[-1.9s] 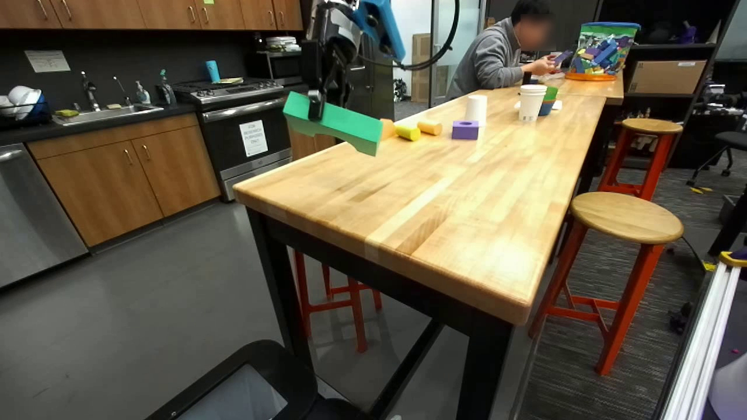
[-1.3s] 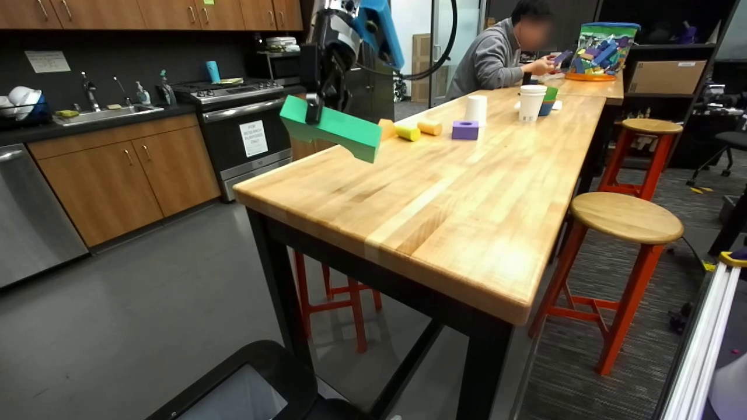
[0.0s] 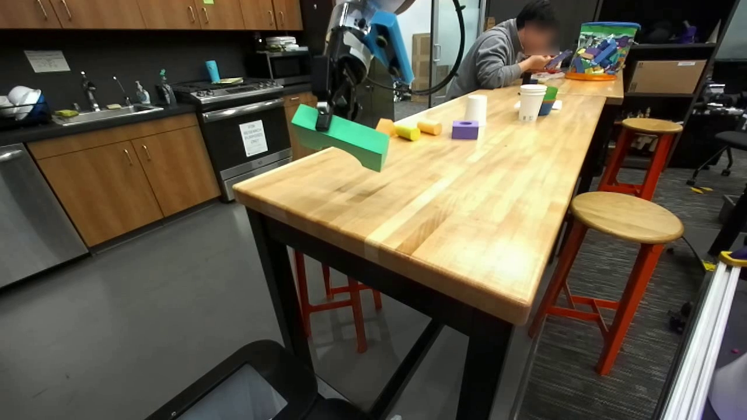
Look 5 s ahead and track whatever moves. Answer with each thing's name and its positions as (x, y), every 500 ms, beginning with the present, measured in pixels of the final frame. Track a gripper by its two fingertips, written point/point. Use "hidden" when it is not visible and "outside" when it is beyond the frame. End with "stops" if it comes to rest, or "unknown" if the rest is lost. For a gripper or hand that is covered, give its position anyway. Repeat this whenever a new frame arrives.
green foam arch block: (340, 136) (345, 145) (348, 156) (348, 160) (348, 163) (348, 166) (350, 168) (352, 170) (357, 170) (360, 164) (361, 162)
gripper: (335, 144)/(323, 130) (339, 153)/(327, 139) (342, 163)/(330, 149) (339, 163)/(327, 147) (338, 164)/(326, 147) (342, 172)/(330, 155) (344, 173)/(333, 157) (345, 175)/(335, 158) (352, 177)/(341, 159) (353, 169)/(340, 151) (355, 167)/(342, 148)

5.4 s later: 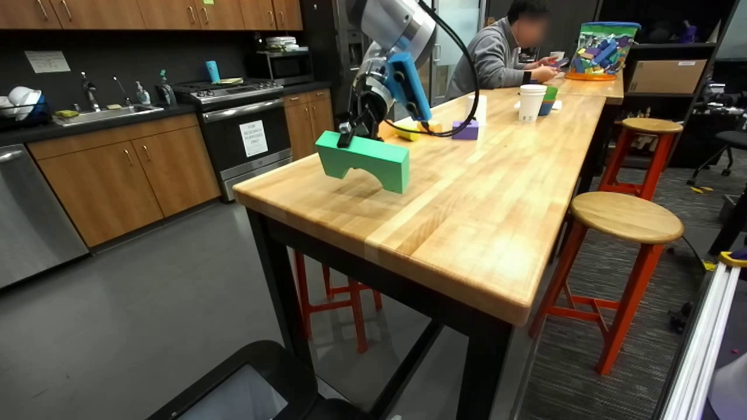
green foam arch block: (363, 161) (364, 166) (365, 170) (365, 172) (365, 175) (364, 177) (364, 178) (363, 179) (356, 202) (354, 211) (354, 211)
gripper: (356, 166)/(344, 147) (358, 170)/(345, 150) (359, 175)/(346, 155) (359, 178)/(346, 159) (359, 179)/(346, 160) (359, 183)/(346, 164) (360, 186)/(347, 168) (358, 184)/(345, 165) (361, 186)/(342, 158) stops

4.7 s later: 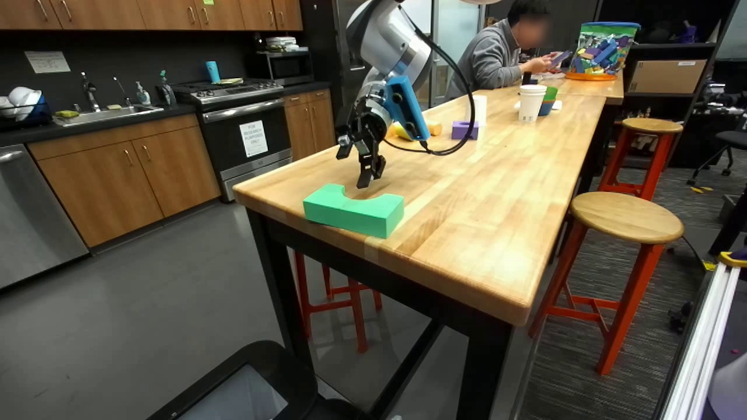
gripper: (361, 185)/(342, 157) (361, 185)/(342, 157) (361, 185)/(342, 157) (361, 185)/(342, 157) (361, 185)/(342, 157) (364, 188)/(341, 152) (385, 188)/(357, 162) (443, 180)/(414, 165) (481, 155)/(454, 147) (477, 144)/(450, 134) (506, 150)/(481, 146)

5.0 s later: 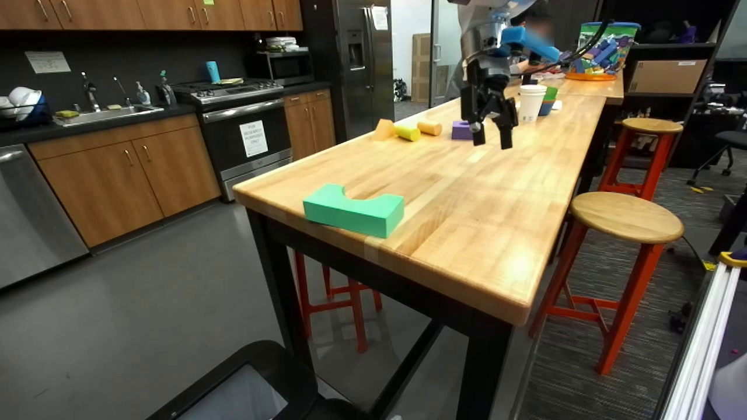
gripper: (506, 150)/(481, 146) (564, 159)/(542, 163) (568, 160)/(547, 163) (571, 154)/(549, 161) (571, 142)/(550, 152) (547, 130)/(534, 144) (529, 123)/(522, 138) (536, 120)/(534, 139) (518, 114)/(524, 133) (499, 105)/(502, 122) (491, 99)/(489, 112)

